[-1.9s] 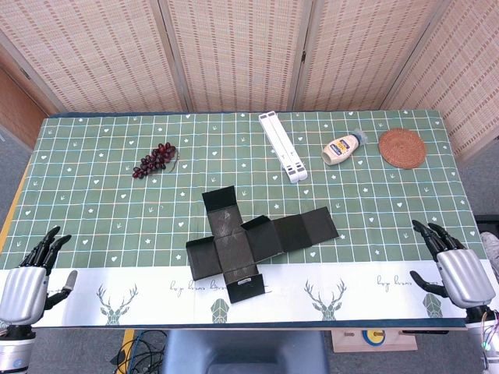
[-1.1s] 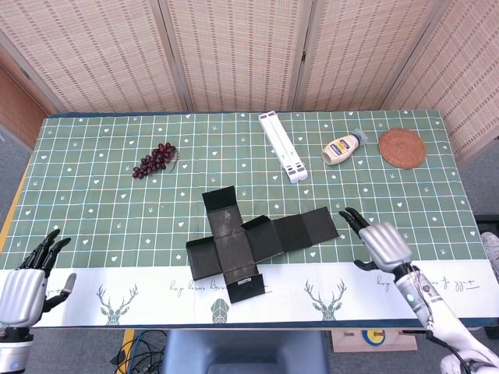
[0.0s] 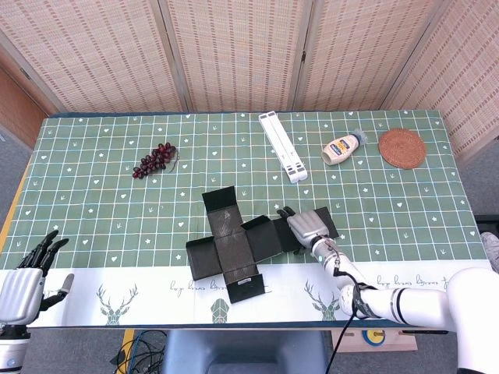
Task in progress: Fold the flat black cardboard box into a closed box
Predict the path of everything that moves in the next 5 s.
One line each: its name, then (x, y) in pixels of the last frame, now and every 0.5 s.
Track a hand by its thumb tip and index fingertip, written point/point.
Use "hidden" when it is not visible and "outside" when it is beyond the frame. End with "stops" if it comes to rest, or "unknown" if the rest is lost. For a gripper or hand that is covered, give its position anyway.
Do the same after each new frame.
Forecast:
black cardboard box: (249, 242) (248, 241) (247, 240) (246, 240) (245, 240) (244, 241) (245, 244) (245, 249) (247, 251) (248, 253) (247, 255)
left hand: (72, 275)/(68, 240) (77, 266)/(80, 235) (123, 257)/(135, 217) (155, 254)/(174, 212) (173, 255)/(193, 217) (189, 263)/(211, 222) (205, 272)/(226, 223) (222, 277)/(236, 226) (224, 280)/(236, 227) (226, 283)/(236, 233) (228, 288)/(238, 239)
right hand: (295, 252)/(278, 211) (291, 251)/(273, 214) (290, 251)/(271, 213) (289, 251)/(270, 212) (287, 250)/(268, 211) (285, 250)/(264, 212) (280, 249)/(256, 215) (274, 250)/(245, 222) (270, 254)/(241, 230) (268, 257)/(240, 233) (266, 260)/(236, 238)

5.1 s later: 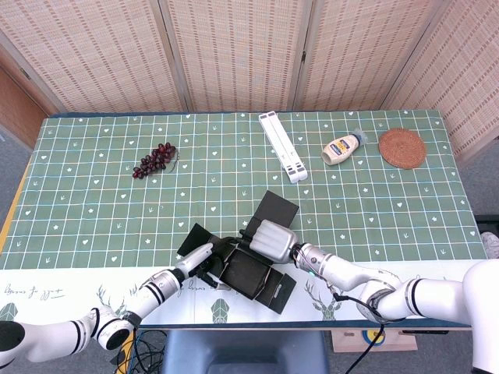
black cardboard box: (246, 256) (244, 256) (246, 256) (246, 253) (234, 247) (222, 235) (222, 226) (223, 227) (223, 230) (223, 234) (228, 241)
left hand: (228, 289)/(238, 241) (232, 291)/(235, 246) (234, 292)/(235, 247) (232, 291)/(229, 247) (221, 288)/(218, 242) (210, 277)/(203, 231) (211, 265)/(198, 221) (209, 269)/(199, 223) (207, 273)/(201, 226) (211, 280)/(208, 233) (216, 285)/(217, 239)
right hand: (265, 260)/(235, 239) (264, 259)/(232, 238) (265, 256)/(232, 231) (264, 259)/(228, 234) (267, 252)/(232, 222) (301, 249)/(273, 210) (296, 254)/(272, 213) (274, 254)/(245, 215) (254, 257)/(223, 223) (245, 263)/(211, 237) (240, 270)/(213, 250)

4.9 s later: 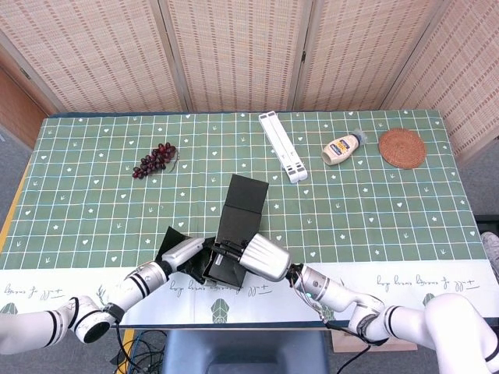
black cardboard box: (228, 240) (230, 244) (232, 247) (233, 248) (235, 249) (236, 249) (237, 248) (237, 243) (237, 238) (245, 240) (242, 240)
left hand: (215, 285)/(216, 239) (217, 287)/(219, 240) (218, 288)/(221, 241) (218, 289)/(222, 242) (220, 290)/(224, 245) (221, 291)/(225, 246) (221, 291)/(225, 246) (223, 287)/(225, 242) (223, 281)/(225, 235) (214, 277)/(227, 225) (197, 269)/(205, 214)
right hand: (240, 269)/(212, 248) (241, 275)/(215, 257) (242, 279)/(219, 263) (243, 280)/(224, 267) (246, 283)/(228, 272) (248, 286)/(233, 277) (247, 285)/(234, 277) (250, 280)/(233, 268) (262, 270)/(243, 250) (285, 266)/(254, 240) (300, 271)/(273, 243)

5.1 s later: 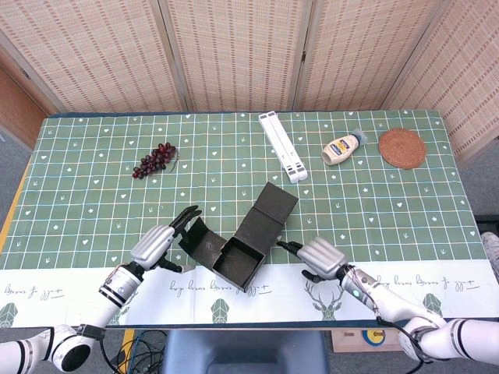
black cardboard box: (242, 240) (223, 234) (221, 235) (219, 236) (212, 237) (212, 230) (233, 203) (241, 197) (236, 202) (233, 204) (225, 207)
left hand: (194, 267)/(201, 212) (187, 267)/(192, 210) (184, 268)/(188, 211) (183, 270)/(187, 213) (175, 266)/(176, 208) (161, 255)/(156, 198) (133, 231)/(112, 178) (153, 228)/(135, 176) (180, 246)/(174, 189) (200, 242)/(196, 196) (203, 245)/(214, 217)
right hand: (302, 272)/(277, 243) (271, 246)/(249, 216) (270, 272)/(250, 224) (259, 276)/(247, 228) (242, 274)/(238, 226) (237, 265)/(240, 221) (249, 244)/(264, 200) (252, 242)/(271, 198) (246, 249)/(265, 203) (241, 254)/(257, 209) (234, 257)/(246, 212)

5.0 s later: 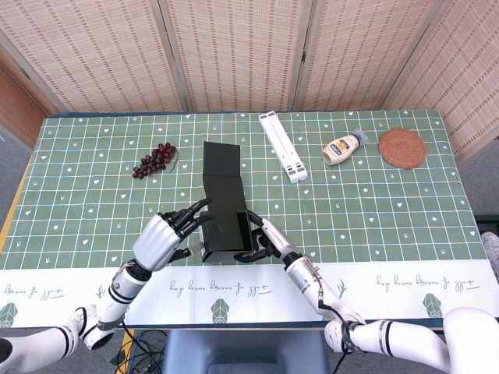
black cardboard box: (225, 207) (222, 208) (220, 212) (220, 216) (222, 219) (222, 220) (224, 221) (225, 222) (225, 222) stops
left hand: (203, 245)/(214, 217) (203, 246)/(214, 226) (204, 249)/(216, 231) (206, 254)/(218, 236) (209, 261)/(222, 245) (212, 264)/(224, 250) (214, 265)/(227, 253) (215, 265)/(229, 254) (215, 265)/(229, 255) (214, 265)/(227, 255) (208, 264)/(222, 252)
right hand: (234, 257)/(246, 212) (233, 258)/(243, 213) (232, 260)/(240, 215) (234, 261)/(240, 217) (237, 264)/(242, 221) (238, 266)/(243, 222) (240, 268)/(243, 223) (241, 269)/(244, 225) stops

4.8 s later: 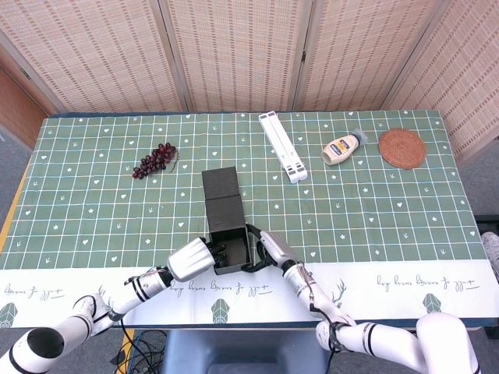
black cardboard box: (226, 222) (230, 215) (232, 211) (233, 211) (233, 212) (233, 212) (234, 212) (235, 211) (237, 210) (239, 213) (244, 221)
left hand: (213, 266)/(225, 256) (202, 261)/(218, 247) (194, 262)/(211, 240) (190, 271)/(204, 230) (194, 273)/(203, 222) (206, 269)/(208, 218) (218, 265)/(215, 217) (226, 262)/(218, 216) (227, 260)/(218, 216) (224, 267)/(218, 221) (225, 279)/(221, 229)
right hand: (241, 269)/(246, 225) (243, 262)/(250, 219) (245, 260)/(251, 215) (254, 258)/(257, 209) (267, 245)/(271, 189) (277, 236)/(283, 177) (283, 238)/(289, 180) (288, 238)/(295, 182) (292, 238)/(298, 187) (285, 236)/(290, 193) (263, 229)/(269, 190)

